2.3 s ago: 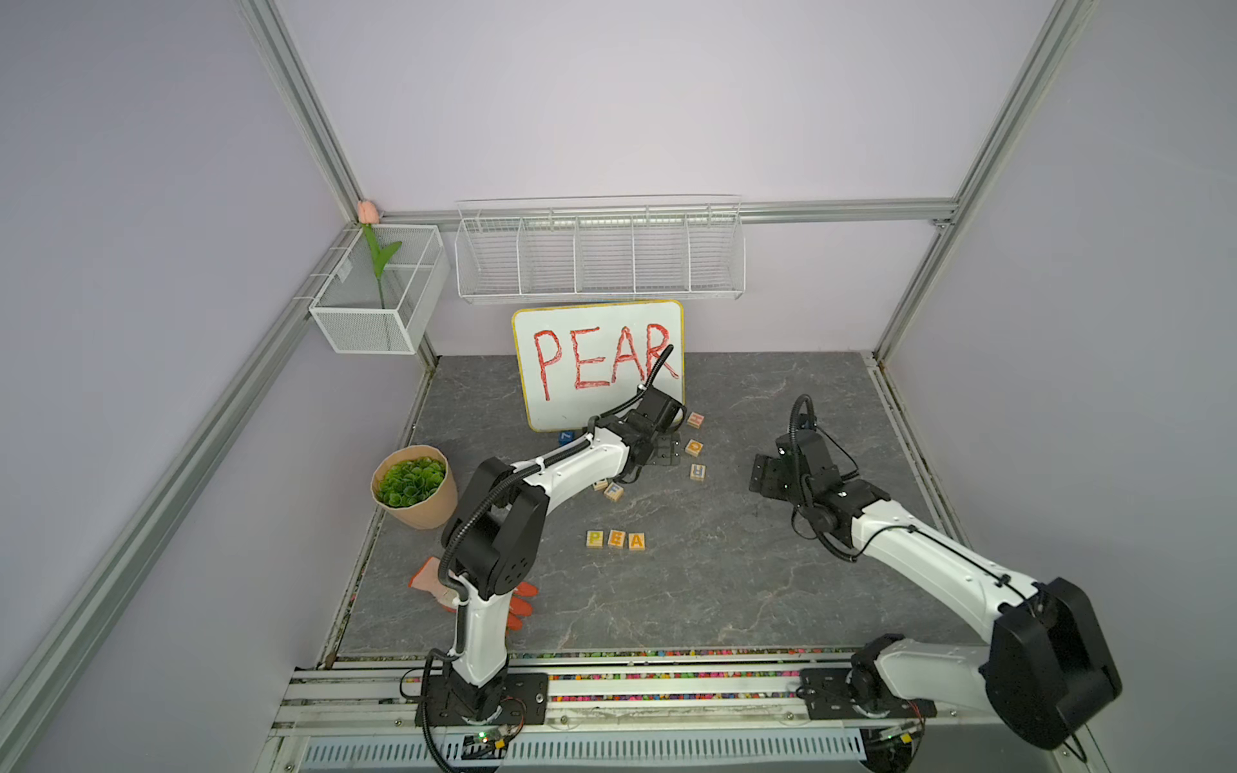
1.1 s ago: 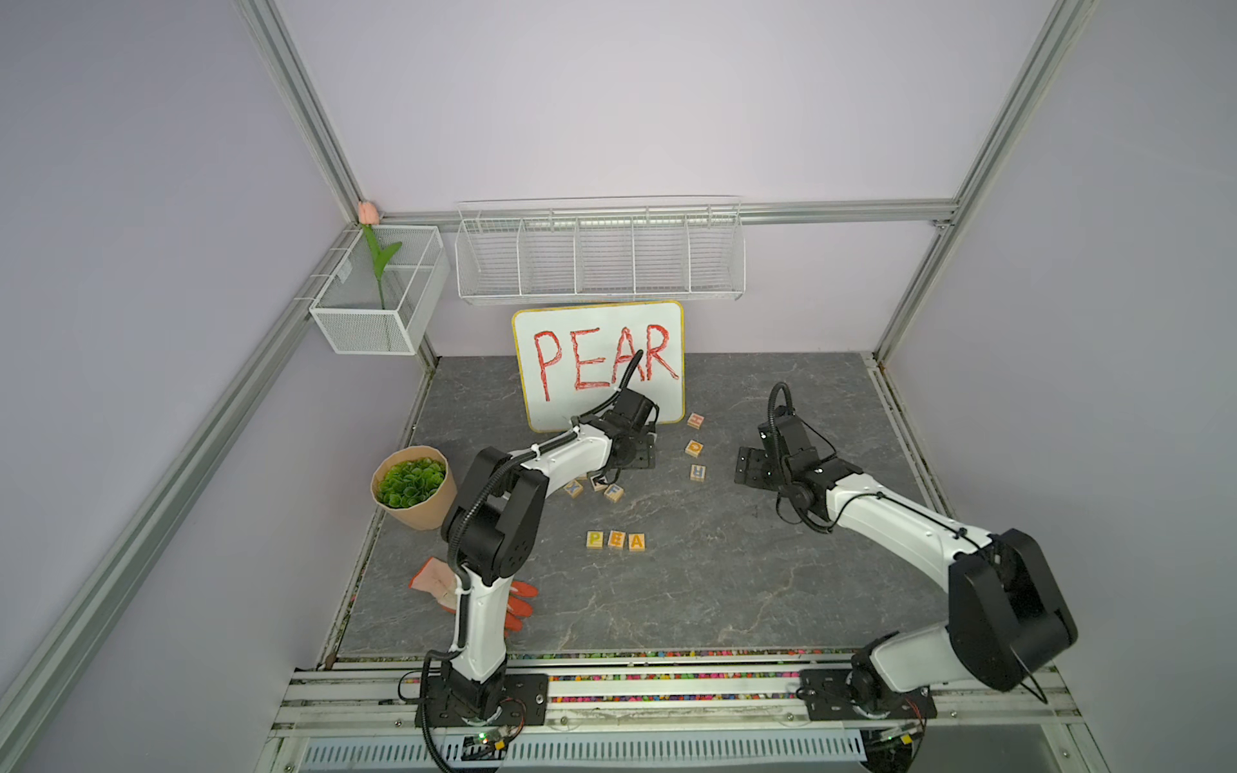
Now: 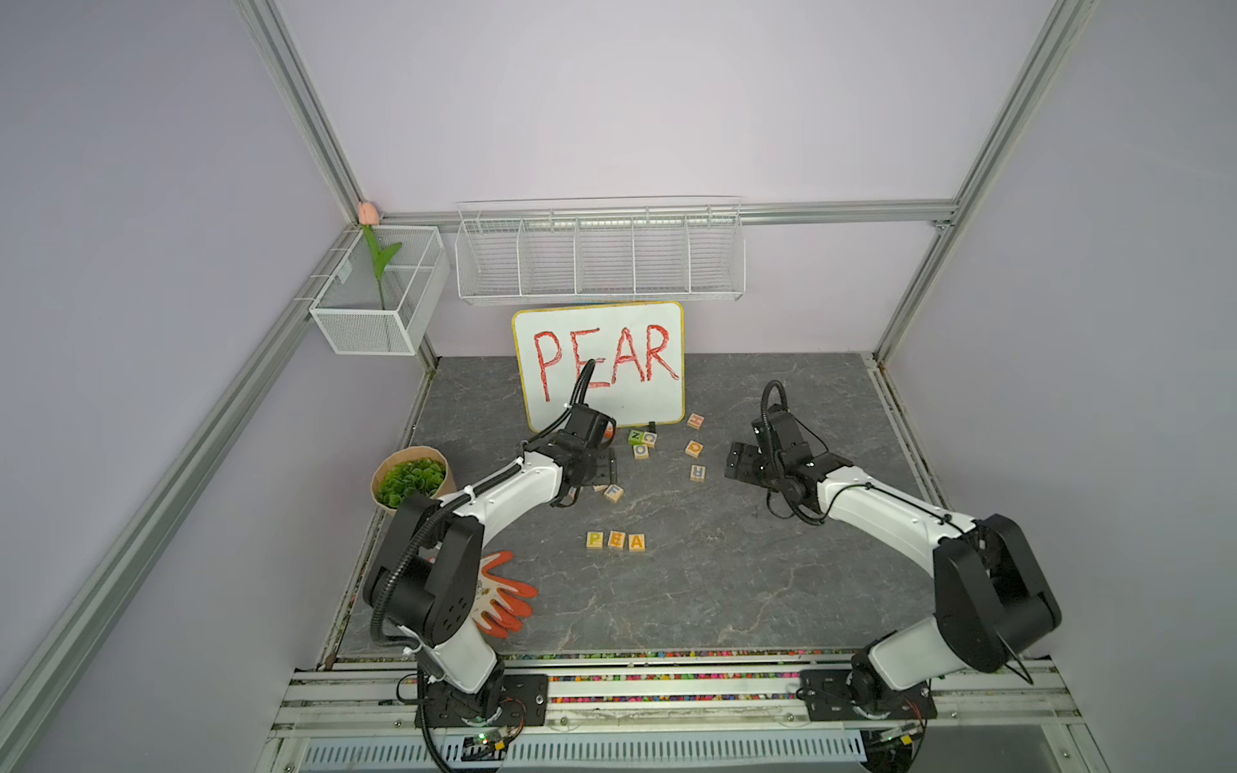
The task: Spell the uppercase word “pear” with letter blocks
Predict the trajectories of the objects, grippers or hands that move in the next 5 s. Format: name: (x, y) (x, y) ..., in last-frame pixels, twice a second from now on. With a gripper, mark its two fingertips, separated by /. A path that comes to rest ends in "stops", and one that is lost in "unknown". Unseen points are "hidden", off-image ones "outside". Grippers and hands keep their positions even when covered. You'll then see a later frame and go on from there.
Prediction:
pale letter R block: (698, 472) (698, 472) (698, 472) hidden hidden hidden hidden (675, 522) stops
robot's left gripper: (574, 469)/(609, 467) (598, 468)/(632, 468) (670, 460)/(701, 465) (691, 470)/(719, 477) (695, 475)/(710, 480) (678, 504)/(689, 511) (669, 521)/(683, 532) (661, 507)/(692, 518) (659, 514)/(690, 508) (665, 521)/(694, 512) (661, 530)/(687, 522)
robot's right gripper: (728, 458)/(767, 467) (728, 458)/(767, 468) (753, 453)/(796, 464) (770, 464)/(813, 476) (773, 466)/(816, 478) (775, 468)/(819, 481) (779, 474)/(822, 488) (778, 474)/(821, 487) (764, 475)/(804, 484) stops

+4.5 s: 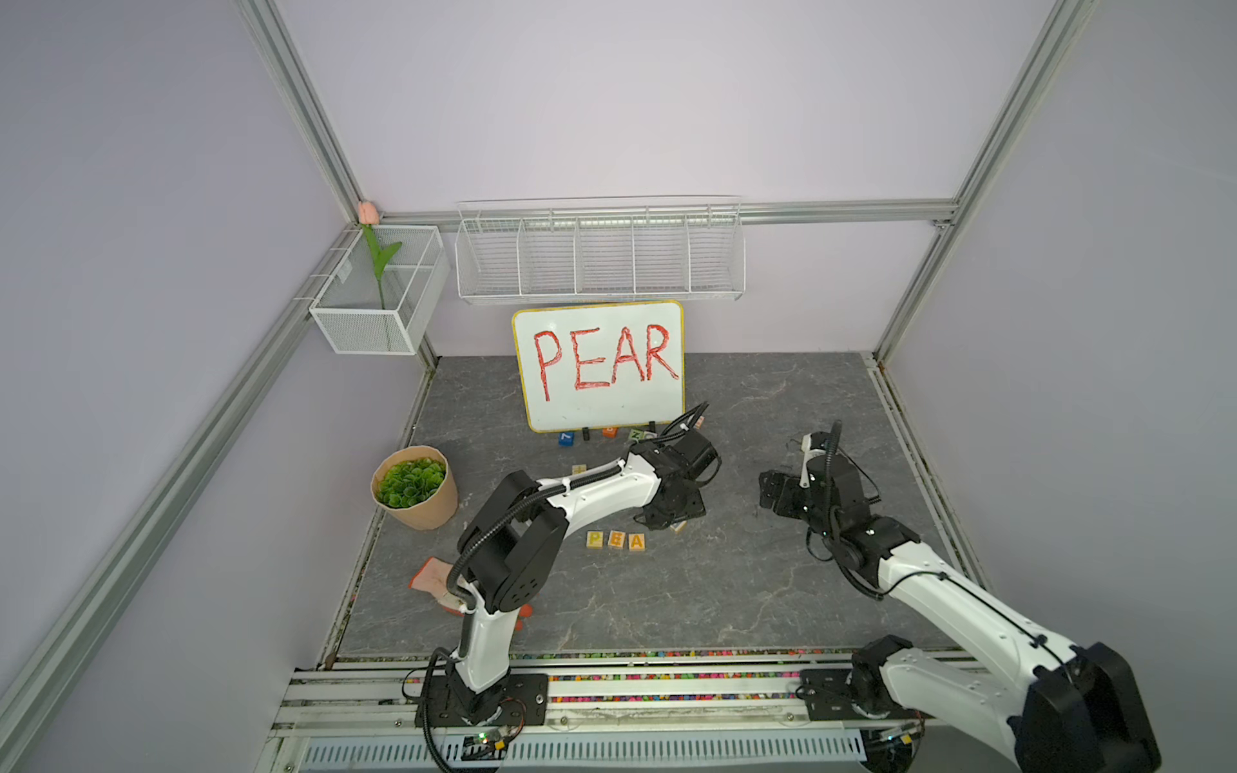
robot's left gripper: (664, 521)/(694, 512) (661, 530)/(687, 521) (664, 527)/(683, 524) (669, 527)/(685, 535) (671, 527)/(684, 544) (667, 526)/(685, 550) (664, 514)/(696, 524) (657, 533)/(686, 518) (667, 541)/(692, 521) (666, 549)/(686, 530) (671, 546)/(685, 534)
robot's right gripper: (761, 476)/(801, 484) (762, 477)/(803, 484) (765, 476)/(806, 484) (770, 479)/(812, 486) (776, 480)/(819, 489) (782, 480)/(826, 491) (778, 476)/(822, 486) stops

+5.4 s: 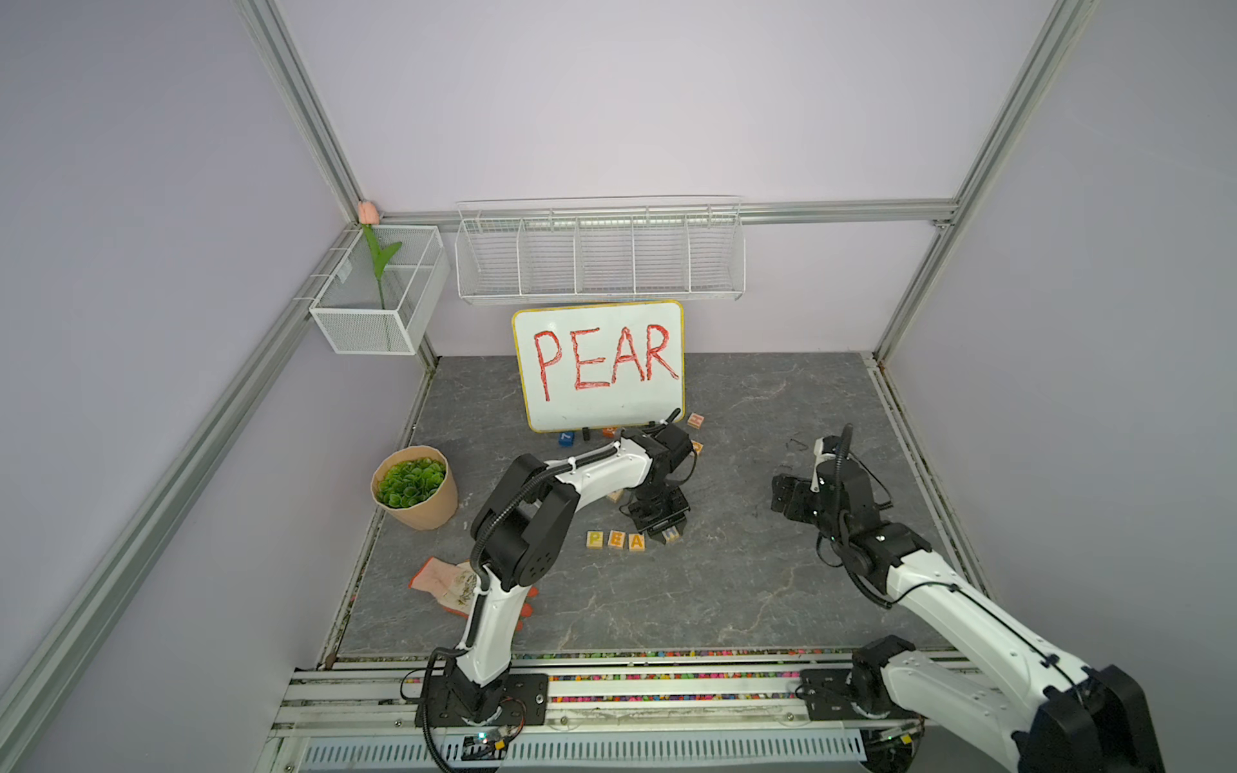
robot's left gripper: (666, 542)/(679, 536) (654, 552)/(668, 551) (650, 551)/(667, 550) (646, 548)/(665, 547) (642, 543)/(666, 542) (659, 528)/(688, 530) (670, 538)/(698, 539) (662, 544)/(690, 545) (664, 510)/(696, 514) (520, 452)/(573, 447) (425, 490)/(473, 463)
robot's right gripper: (774, 480)/(816, 488) (776, 480)/(819, 488) (775, 477)/(819, 485) (775, 479)/(819, 487) (775, 480)/(819, 487) (779, 478)/(823, 485) (791, 478)/(837, 486) (791, 479)/(837, 487) (794, 476)/(841, 485) (826, 460)/(876, 472) (832, 465)/(879, 476)

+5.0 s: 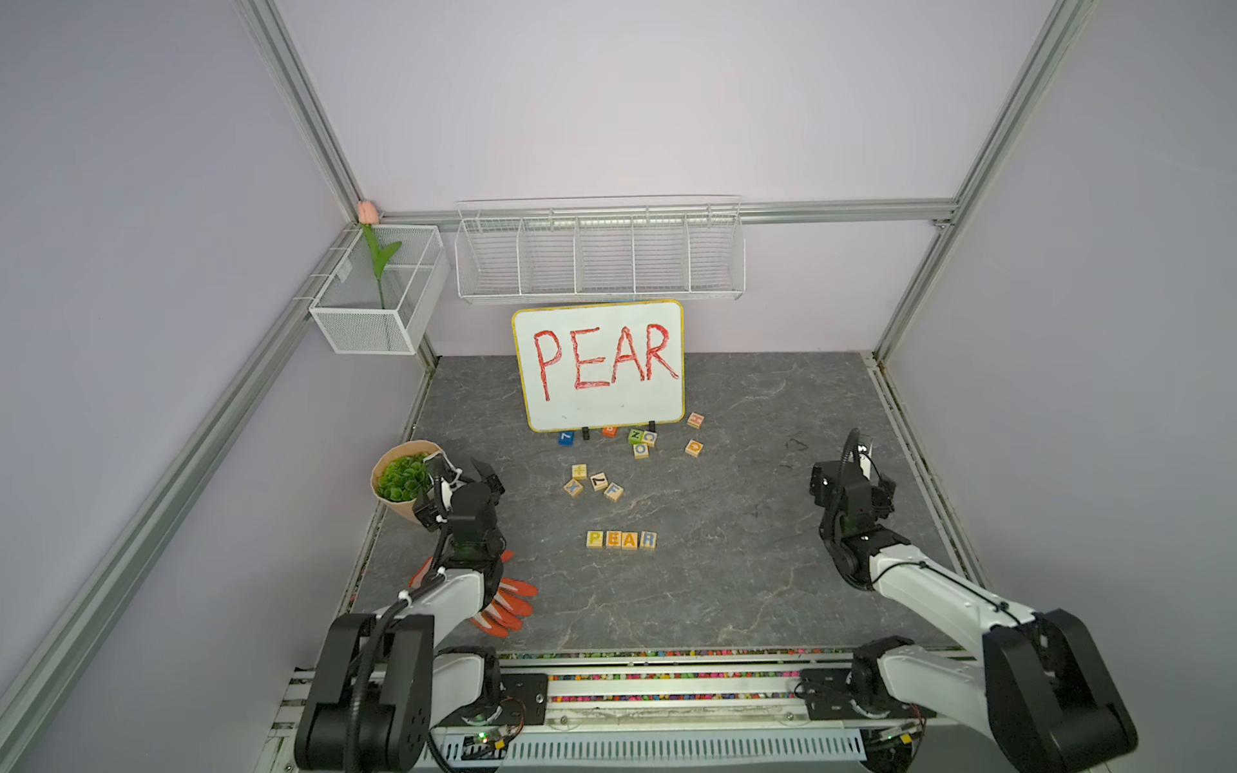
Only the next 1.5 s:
robot's left gripper: (425, 490)/(473, 463) (457, 463)/(504, 449) stops
robot's right gripper: (832, 465)/(879, 476) (819, 462)/(864, 468) stops

